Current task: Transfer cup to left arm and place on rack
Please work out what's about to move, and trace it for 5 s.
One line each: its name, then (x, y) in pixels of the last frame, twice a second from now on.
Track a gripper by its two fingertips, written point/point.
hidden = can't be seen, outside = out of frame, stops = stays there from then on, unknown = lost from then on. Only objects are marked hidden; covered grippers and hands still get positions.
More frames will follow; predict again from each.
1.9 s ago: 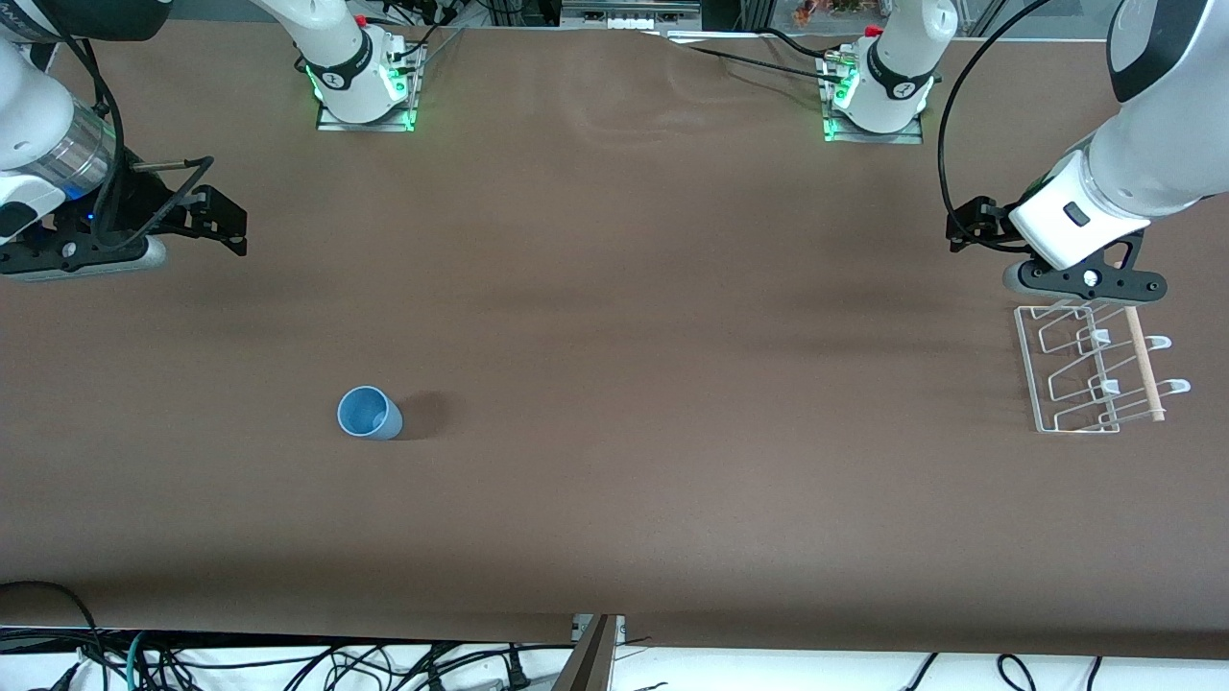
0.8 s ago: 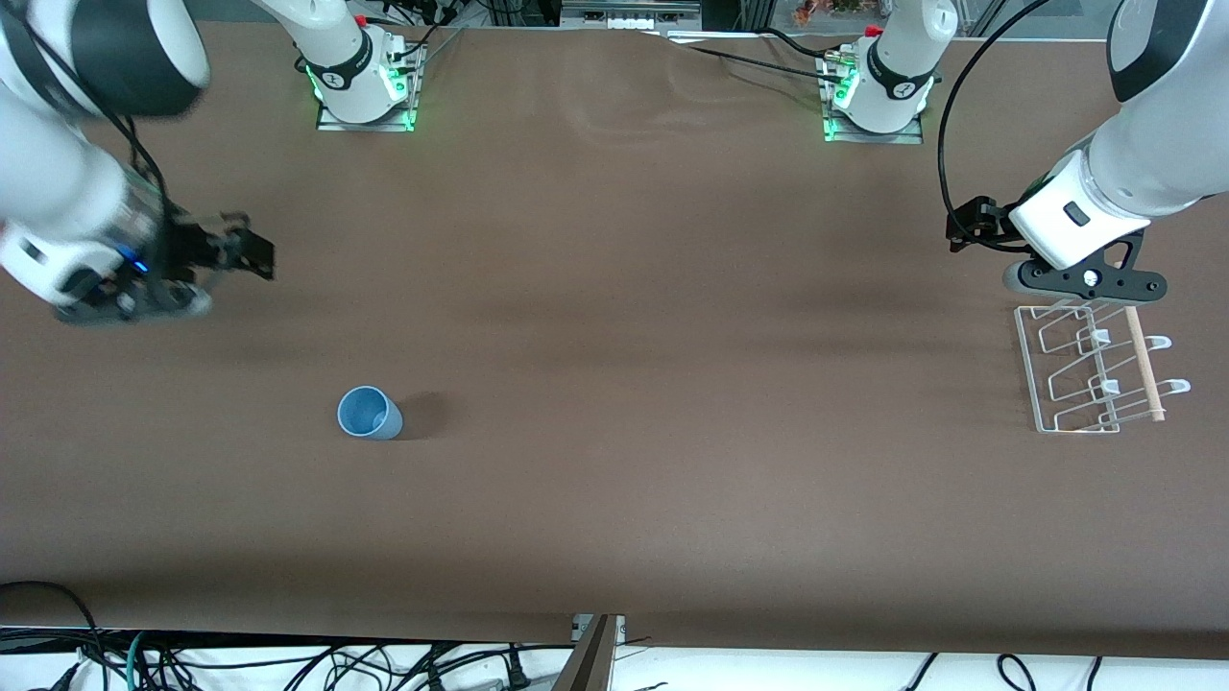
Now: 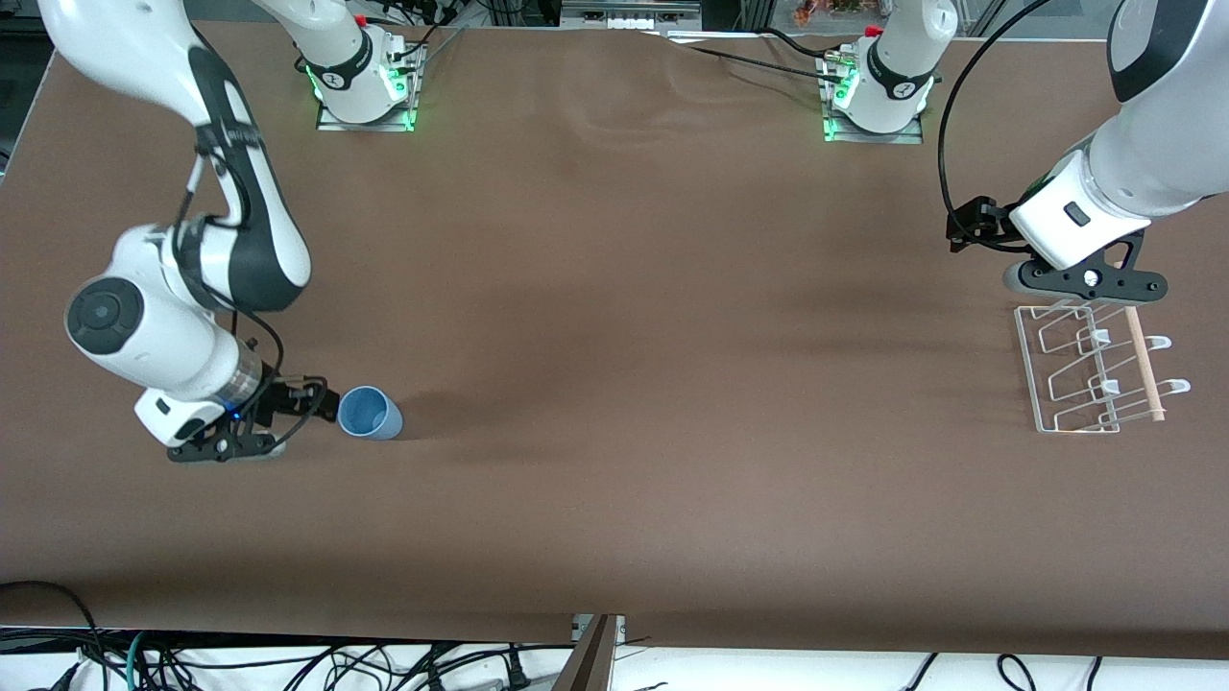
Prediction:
blue plastic cup: (369, 413) (369, 413) (369, 413) (369, 413) (370, 413) (385, 414) (448, 401) (552, 370) (656, 331) (709, 307) (706, 311)
robot's left gripper: (955, 244)/(1032, 253) (955, 244)/(1032, 253) (955, 244)/(1032, 253) (955, 244)/(1031, 253) (954, 244)/(1030, 253) (954, 244)/(1030, 253) (953, 244)/(1030, 253) (929, 235)/(1001, 248) (889, 230)/(952, 262) (843, 241)/(883, 296) (778, 256)/(807, 322)
robot's right gripper: (271, 422)/(330, 418) (287, 438)/(342, 435) (304, 418)/(358, 414) (311, 415)/(364, 411) (337, 417)/(365, 415) (354, 419)/(357, 419) (411, 400)/(414, 401) (526, 366)/(528, 367) (652, 313)/(654, 315) (690, 296)/(691, 298) (689, 297)/(691, 299)

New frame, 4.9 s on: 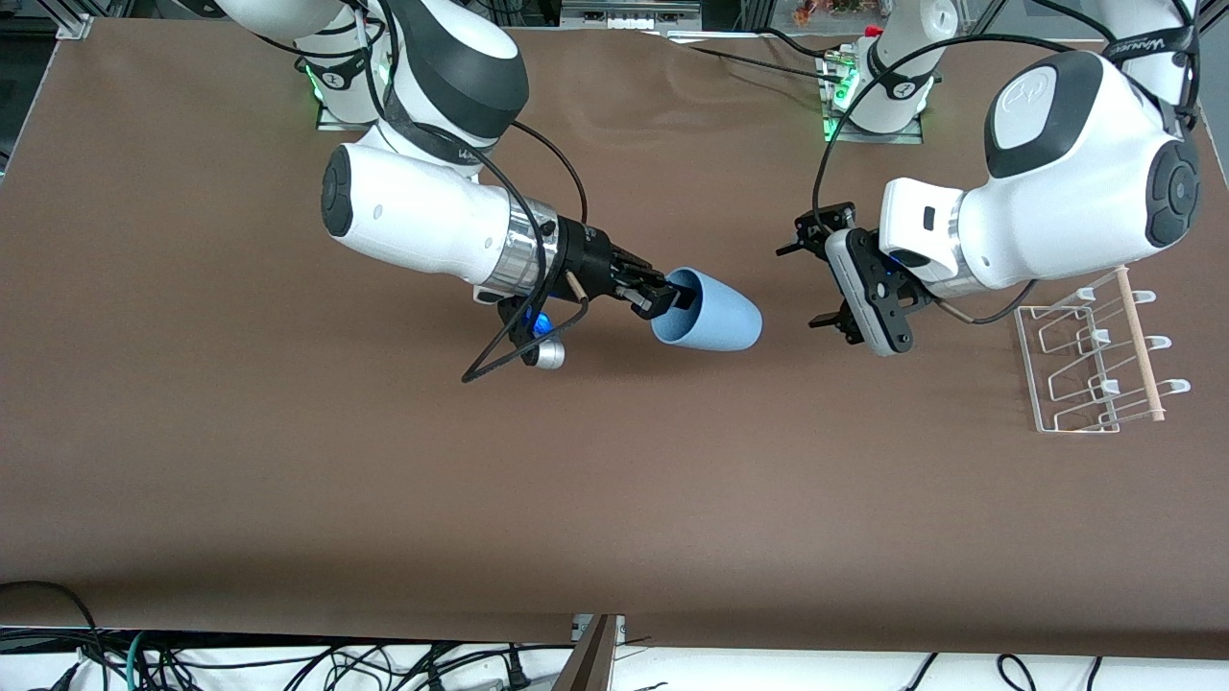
blue plastic cup: (707, 311) (703, 314) (701, 316) (701, 320) (706, 314) (705, 311) (715, 310) (740, 310) (886, 305) (1021, 313) hidden
robot's left gripper: (783, 253)/(812, 318) (727, 268)/(753, 338) (712, 275)/(734, 344) (710, 282)/(733, 353) (715, 295)/(738, 367) (700, 289)/(720, 358) (700, 287)/(716, 349) (735, 286)/(750, 345) (870, 266)/(884, 323) (1036, 285)/(1063, 334) (1128, 249)/(1160, 297)
robot's right gripper: (689, 297)/(691, 299) (689, 297)/(691, 299) (685, 301)/(687, 303) (683, 306)/(685, 308) (689, 298)/(691, 300) (689, 296)/(692, 298) (689, 292)/(691, 294) (670, 295)/(687, 312) (530, 302)/(557, 347) (302, 280)/(327, 316) (207, 278)/(255, 304)

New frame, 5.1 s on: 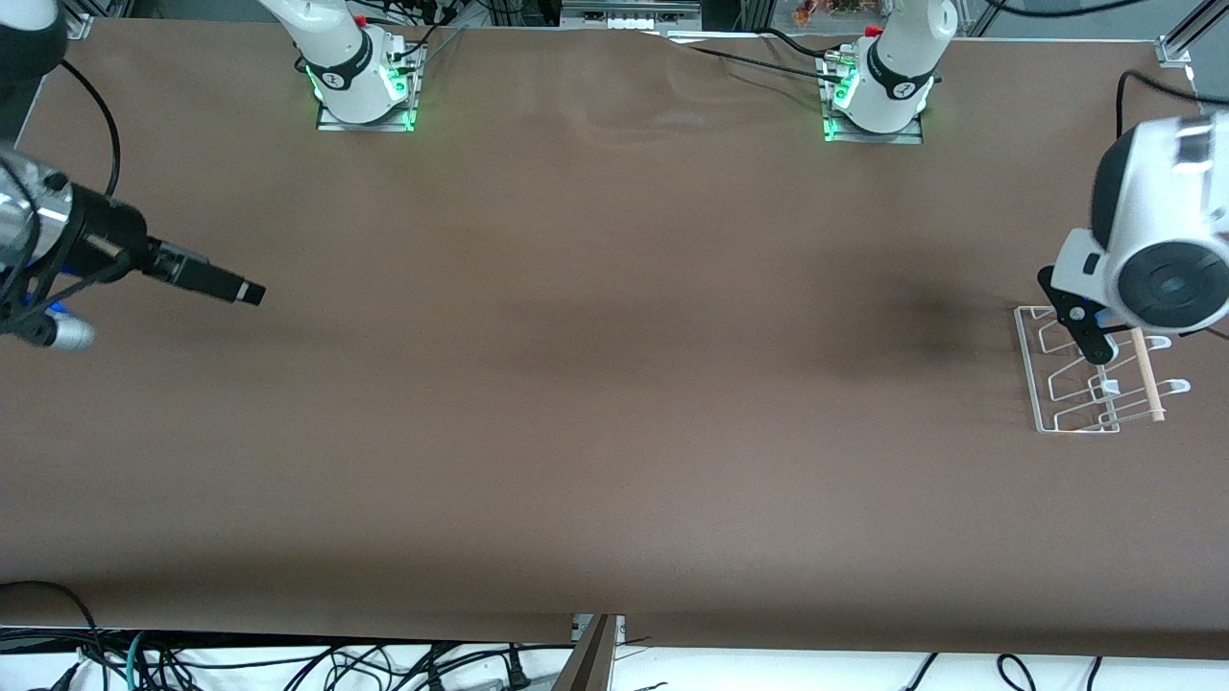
blue plastic cup: hidden hidden hidden (1133, 296) (1127, 291) (1131, 280) (1103, 290) (1062, 310) (1052, 315) stops
robot's left gripper: (1138, 250)/(1170, 298) (1123, 262)/(1163, 302) (1132, 275)/(1172, 314) (1127, 274)/(1165, 313) (1118, 267)/(1148, 306) (1130, 259)/(1158, 299) (1119, 258)/(1142, 297) (1112, 254)/(1144, 303) (1094, 241)/(1153, 279) (1043, 252)/(1113, 282) (976, 256)/(1054, 281)
robot's right gripper: (208, 273)/(259, 296) (136, 221)/(210, 226) (128, 222)/(205, 224) (126, 220)/(198, 229) (132, 233)/(205, 233) (138, 234)/(212, 232) stops

